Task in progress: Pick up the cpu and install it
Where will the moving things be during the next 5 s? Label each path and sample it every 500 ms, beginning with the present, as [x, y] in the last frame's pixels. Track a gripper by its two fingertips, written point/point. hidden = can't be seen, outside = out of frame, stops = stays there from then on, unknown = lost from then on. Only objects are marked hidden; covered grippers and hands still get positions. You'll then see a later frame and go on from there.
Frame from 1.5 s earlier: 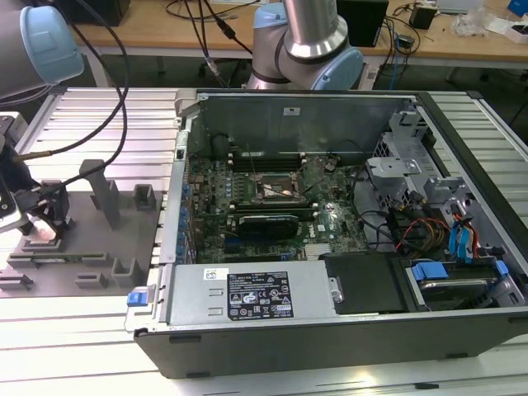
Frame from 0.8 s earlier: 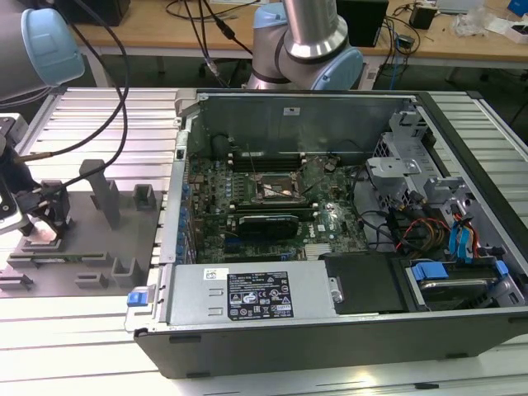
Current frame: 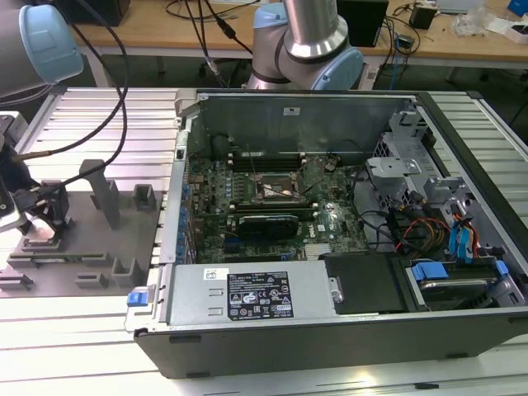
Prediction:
square silver CPU chip: [40, 229] [33, 222] [27, 214] [21, 207] [19, 204] [16, 200] [13, 195] [9, 190] [6, 184] [4, 179] [2, 175]
gripper: [63, 233]/[32, 234] [52, 220]/[23, 220] [48, 213]/[17, 213] [44, 206]/[13, 207] [42, 202]/[11, 203] [40, 200]/[9, 200] [37, 195]/[5, 196] [34, 191]/[2, 191] [30, 184]/outside [28, 180]/outside [25, 176]/outside

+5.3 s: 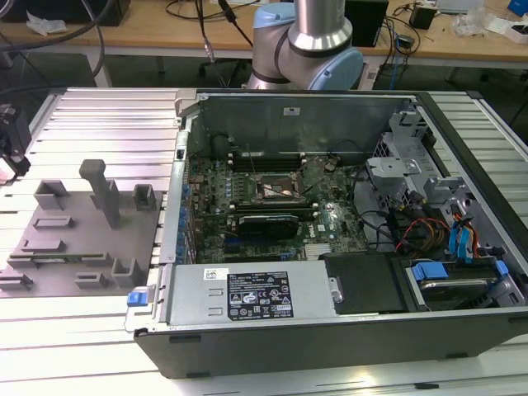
gripper: [24, 174]/outside [21, 170]/outside [19, 167]/outside [17, 163]/outside [11, 156]/outside [6, 148]/outside [3, 143]/outside outside outside outside outside

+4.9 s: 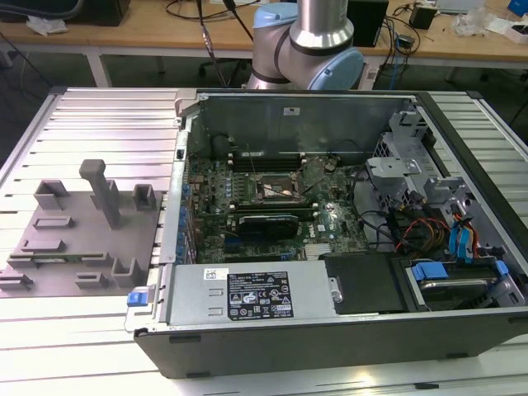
square silver CPU chip: hidden hidden hidden hidden hidden [0, 124] [2, 124] [10, 124] [22, 124] [33, 124] [47, 124]
gripper: outside outside outside outside [3, 126]/outside [14, 126]/outside [27, 126]/outside [40, 126]/[2, 126] [51, 126]/[13, 126] [62, 126]/[24, 126] [77, 126]/[39, 126]

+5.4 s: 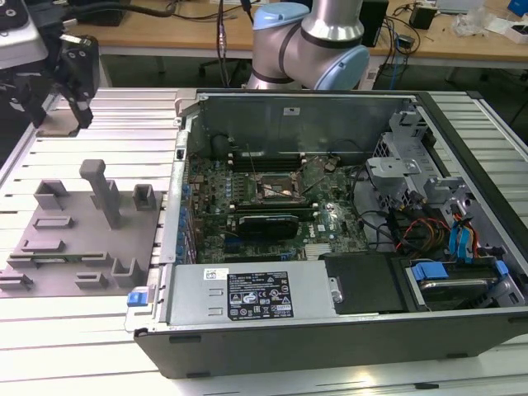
square silver CPU chip: [59, 124] [76, 123] [93, 123] [111, 123] [128, 123] [145, 122] [163, 122] [180, 122] [198, 122] [215, 122] [227, 122]
gripper: [90, 126]/[52, 126] [107, 126]/[69, 126] [121, 126]/[84, 126] [135, 126]/[98, 126] [145, 126]/[108, 126] [163, 126]/[126, 126] [185, 126]/[148, 126] [199, 126]/[163, 126] [215, 126]/[179, 126] [234, 126]/[198, 126] [248, 126]/[212, 126]

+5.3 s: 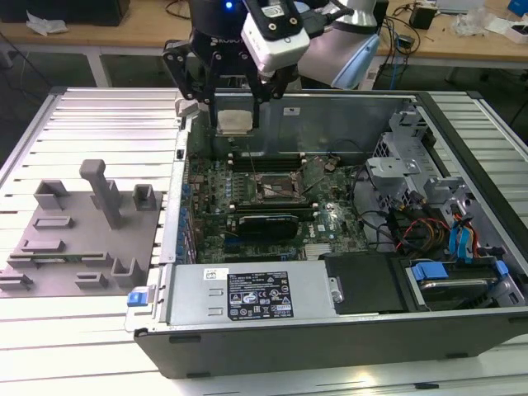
square silver CPU chip: [234, 122] [243, 122] [252, 122] [261, 122] [265, 122] [265, 123] [265, 127] [264, 132] [264, 136] [263, 138] [263, 140]
gripper: [254, 126]/[219, 126] [263, 126]/[228, 126] [272, 126]/[237, 126] [279, 126]/[244, 126] [281, 126]/[246, 126] [282, 126]/[247, 126] [282, 129]/[247, 129] [280, 136]/[247, 136] [279, 138]/[247, 139] [278, 141]/[246, 141] [277, 142]/[246, 143]

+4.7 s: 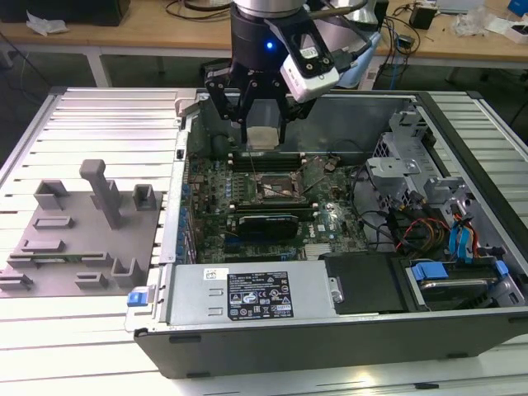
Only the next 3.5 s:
square silver CPU chip: [263, 139] [263, 142] [263, 145] [263, 148] [267, 152] [273, 152] [278, 154] [282, 155]
gripper: [278, 141]/[246, 142] [277, 144]/[246, 144] [277, 147]/[246, 148] [278, 150]/[247, 151] [282, 154]/[252, 155] [287, 155]/[258, 156] [290, 154]/[262, 154] [295, 158]/[268, 158]

